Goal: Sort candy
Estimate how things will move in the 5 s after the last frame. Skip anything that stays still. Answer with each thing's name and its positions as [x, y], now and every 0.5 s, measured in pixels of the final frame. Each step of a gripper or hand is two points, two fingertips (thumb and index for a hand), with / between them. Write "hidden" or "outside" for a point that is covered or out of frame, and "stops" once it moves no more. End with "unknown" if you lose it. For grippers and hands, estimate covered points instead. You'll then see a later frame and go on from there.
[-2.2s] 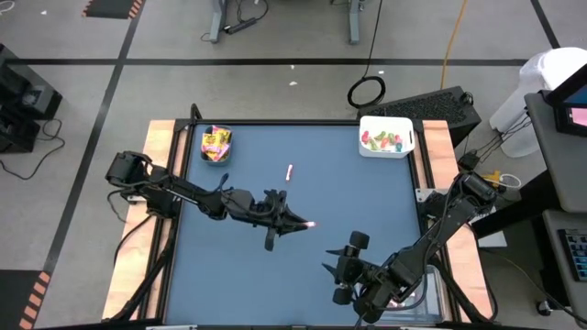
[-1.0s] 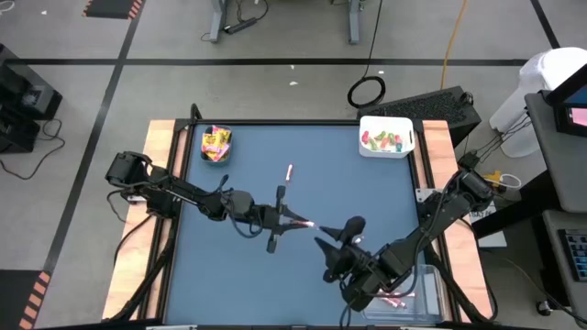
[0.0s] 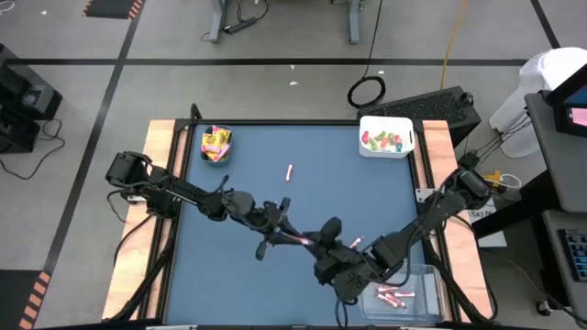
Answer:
pink wrapped candy roll: [300, 239] [298, 242] [298, 241] [310, 254] [346, 277] [378, 293] [382, 293] [385, 293] [389, 295] stops
robot's left gripper: [303, 240]/[301, 244] [302, 242]/[300, 245] [304, 236]/[302, 242] [306, 232]/[297, 254] [305, 228]/[298, 251] [305, 226]/[299, 249] [303, 220]/[300, 242] [302, 217]/[301, 239] [290, 190]/[298, 210] [279, 164]/[292, 178] [279, 166]/[292, 176]
robot's right gripper: [304, 243]/[304, 235] [302, 243]/[301, 240] [302, 242]/[302, 240] [307, 254]/[307, 251] [344, 275]/[344, 272] [391, 296]/[391, 293] [396, 293]/[397, 289] [398, 298]/[400, 291] [384, 294]/[386, 283] [361, 261]/[365, 251] [337, 230]/[343, 222]

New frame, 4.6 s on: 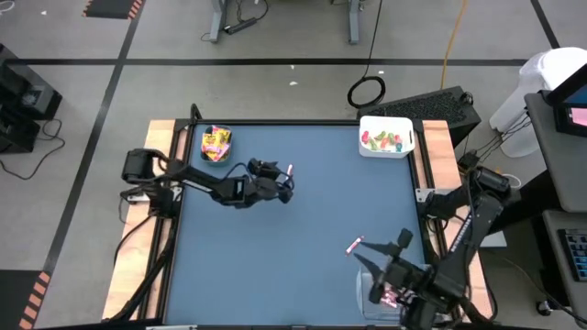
pink wrapped candy roll: [289, 172] [289, 172] [291, 173] [296, 179] [302, 185] [309, 200] [307, 206] [304, 208] [304, 205] [305, 198] [305, 197]
robot's left gripper: [278, 163]/[292, 176] [280, 168]/[292, 177] [281, 170]/[291, 178] [288, 177]/[290, 180] [296, 185]/[297, 188] [308, 203]/[308, 206] [299, 201]/[299, 204] [297, 208]/[296, 211] [298, 196]/[298, 199] stops
robot's right gripper: [357, 254]/[362, 244] [333, 225]/[340, 217] [328, 221]/[334, 213] [328, 221]/[334, 214] [328, 227]/[334, 219] [329, 228]/[333, 220] [330, 234]/[335, 226] [328, 236]/[333, 228] [328, 237]/[333, 228] [328, 237]/[333, 228] [325, 241]/[329, 232]

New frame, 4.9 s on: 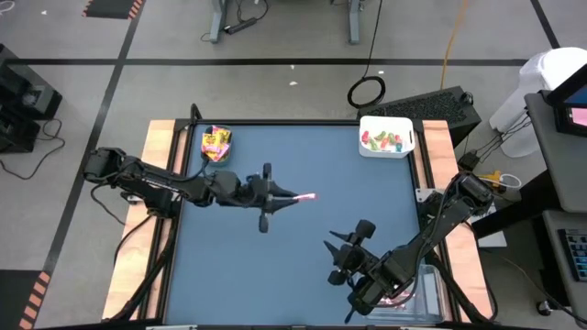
pink wrapped candy roll: [305, 196] [305, 198] [301, 212] [297, 225] [295, 232] [294, 233] [302, 240] [314, 251] [342, 270] [385, 295] [387, 294]
robot's left gripper: [298, 197]/[298, 201] [298, 199]/[298, 202] [295, 206]/[295, 210] [291, 227]/[290, 231] [289, 231]/[288, 235] [289, 231]/[289, 235] [289, 231]/[289, 235] [290, 228]/[287, 241] [290, 227]/[287, 245] [295, 230]/[292, 247] [301, 226]/[300, 243]
robot's right gripper: [326, 240]/[330, 231] [323, 243]/[328, 234] [321, 249]/[325, 240] [317, 253]/[323, 237] [301, 250]/[306, 228] [297, 240]/[301, 225] [298, 236]/[299, 231] [300, 243]/[301, 239] [345, 267]/[345, 263] [393, 295]/[393, 291] [399, 294]/[399, 290]

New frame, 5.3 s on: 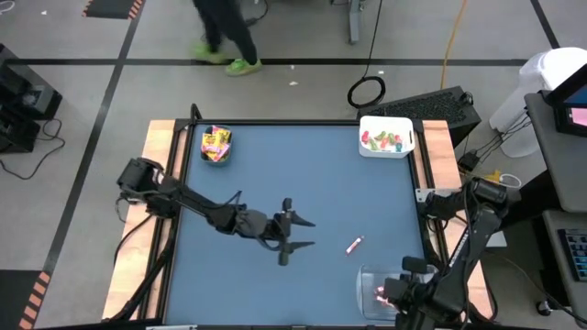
pink wrapped candy roll: [387, 294] [393, 312] [393, 313] [393, 313] [393, 313] [393, 313] [393, 313] [393, 313] hidden hidden hidden
pink wrapped candy roll: [354, 245] [354, 245] [354, 245] [354, 245] [354, 246] [354, 245] [348, 242] [342, 240] [316, 239] [293, 237] [294, 240]
robot's left gripper: [313, 226]/[313, 243] [333, 232]/[333, 248] [340, 241]/[340, 256] [348, 247]/[348, 262] [345, 235]/[348, 249] [349, 242]/[349, 256] [349, 243]/[349, 247] [339, 237]/[339, 240] [314, 238]/[314, 241] [289, 237]/[290, 241] [289, 237]/[289, 240]
robot's right gripper: [399, 295]/[399, 289] [402, 308]/[405, 293] [405, 315]/[409, 303] [394, 315]/[397, 303] [393, 318]/[396, 305] [391, 318]/[394, 305] [389, 318]/[392, 306] [369, 313]/[370, 299] [350, 295]/[353, 281] [331, 283]/[334, 272] [324, 283]/[327, 272]

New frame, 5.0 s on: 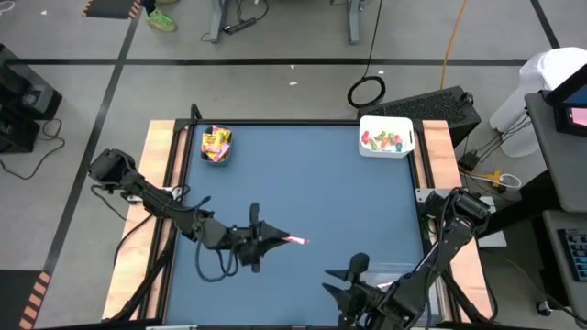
pink wrapped candy roll: [294, 240] [294, 240] [294, 237] [295, 235] [294, 237] [293, 239] [293, 242] [292, 244] [294, 248] [342, 271] [387, 288]
robot's left gripper: [289, 237]/[289, 240] [289, 237]/[289, 240] [289, 236]/[289, 241] [289, 237]/[289, 240] [289, 237]/[289, 241] [289, 238]/[289, 242] [289, 240]/[289, 245] [289, 241]/[289, 245] [288, 242]/[287, 252] [285, 245]/[282, 268] [284, 245]/[282, 268]
robot's right gripper: [324, 283]/[327, 272] [325, 285]/[327, 273] [325, 285]/[327, 273] [325, 288]/[327, 276] [317, 279]/[320, 267] [302, 271]/[304, 257] [296, 250]/[298, 233] [296, 246]/[296, 240] [298, 250]/[298, 246] [342, 270]/[342, 266] [393, 294]/[392, 290]

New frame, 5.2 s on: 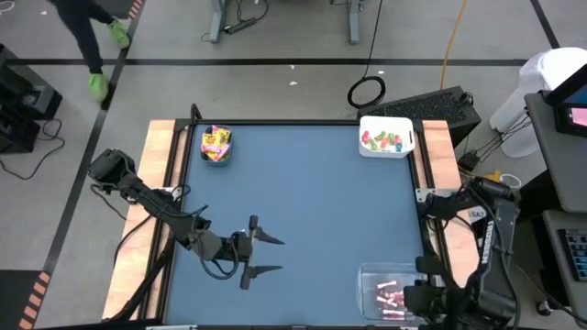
pink wrapped candy roll: [405, 294] [397, 288] [397, 282] [401, 278] stops
human hand: outside [10, 50]/[17, 56] [8, 87]/[15, 92] [4, 148]/[11, 151] [6, 228]/[15, 230] [1, 307]/[6, 305] outside outside outside outside outside
robot's left gripper: [284, 245]/[282, 268] [284, 238]/[284, 260] [283, 236]/[284, 258] [289, 234]/[288, 254] [292, 218]/[292, 221] [282, 224]/[282, 224] [270, 223]/[270, 223] [256, 218]/[256, 218] [254, 218]/[254, 218] [250, 216]/[250, 216] [245, 214]/[245, 214]
robot's right gripper: [404, 298]/[404, 294] [404, 293]/[404, 289] [403, 290]/[403, 281] [384, 268]/[385, 258] [374, 230]/[374, 229] [366, 226]/[366, 226] [359, 225]/[359, 225] [359, 228]/[359, 228] [362, 222]/[362, 222] [364, 215]/[364, 215] [364, 202]/[364, 202]

